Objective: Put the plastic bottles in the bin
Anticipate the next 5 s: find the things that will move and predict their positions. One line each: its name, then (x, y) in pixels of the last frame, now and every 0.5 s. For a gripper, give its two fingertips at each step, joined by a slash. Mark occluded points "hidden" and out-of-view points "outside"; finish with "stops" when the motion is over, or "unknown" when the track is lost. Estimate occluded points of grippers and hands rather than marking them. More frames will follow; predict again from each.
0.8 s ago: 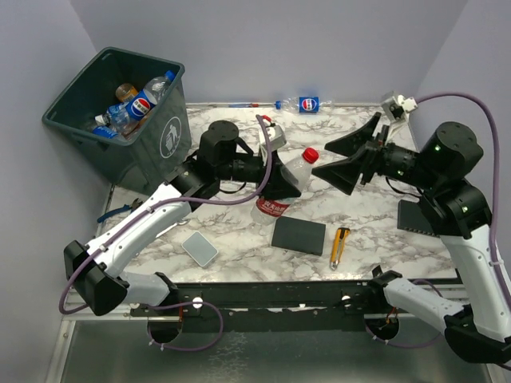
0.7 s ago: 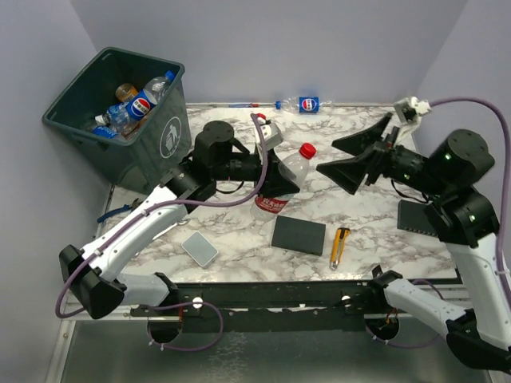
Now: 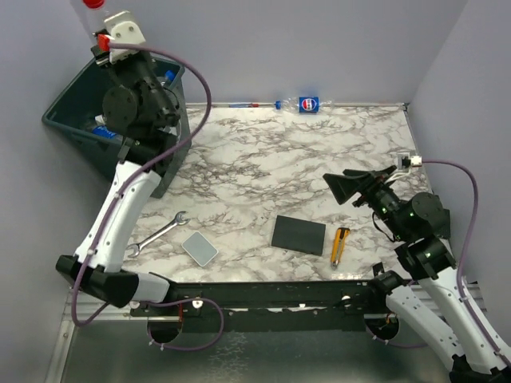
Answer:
clear bottle with red cap and red label: (101, 30) (109, 101) (106, 112) (103, 110) stops
clear Pepsi bottle with blue label: (305, 105) (305, 105) (305, 105) (305, 105) (305, 105) (304, 104) (305, 116) (304, 118) (304, 166) (301, 174) (299, 170)
robot's left gripper: (101, 33)/(116, 26) (88, 57)/(117, 34) (186, 66)/(225, 56) (215, 151)/(245, 149) (216, 158)/(246, 156) (215, 157)/(245, 157) (212, 155)/(243, 154) (218, 145)/(249, 148) (268, 164)/(286, 183) (274, 198)/(284, 217) (284, 206)/(287, 214)
robot's right gripper: (326, 173)/(344, 169) (325, 178)/(341, 173) (305, 150)/(326, 158) (337, 104)/(347, 123) (327, 96)/(330, 116) (324, 99)/(324, 112) (324, 110)/(325, 119) (327, 104)/(331, 112) (322, 145)/(328, 145) (318, 153)/(321, 152) (321, 148)/(322, 146)

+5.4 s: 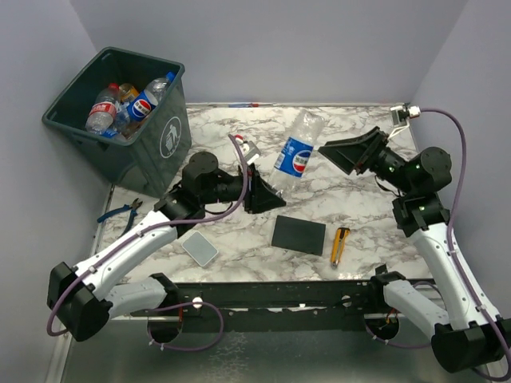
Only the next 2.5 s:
clear bottle with red cap and red label: (102, 110) (102, 110) (102, 110) (96, 110) (89, 108) (89, 108)
clear Pepsi bottle with blue label: (295, 155) (106, 15) (94, 55) (113, 85) (122, 98) (123, 97)
robot's left gripper: (282, 196)/(285, 201) (133, 76)/(145, 72) (99, 107)/(108, 106) (89, 110)/(121, 105) (164, 104)/(204, 94) (214, 164)/(246, 160)
robot's right gripper: (321, 147)/(327, 143) (334, 152)/(351, 153) (321, 166)/(340, 165) (323, 165)/(342, 164) (346, 148)/(370, 158) (357, 159)/(381, 172)

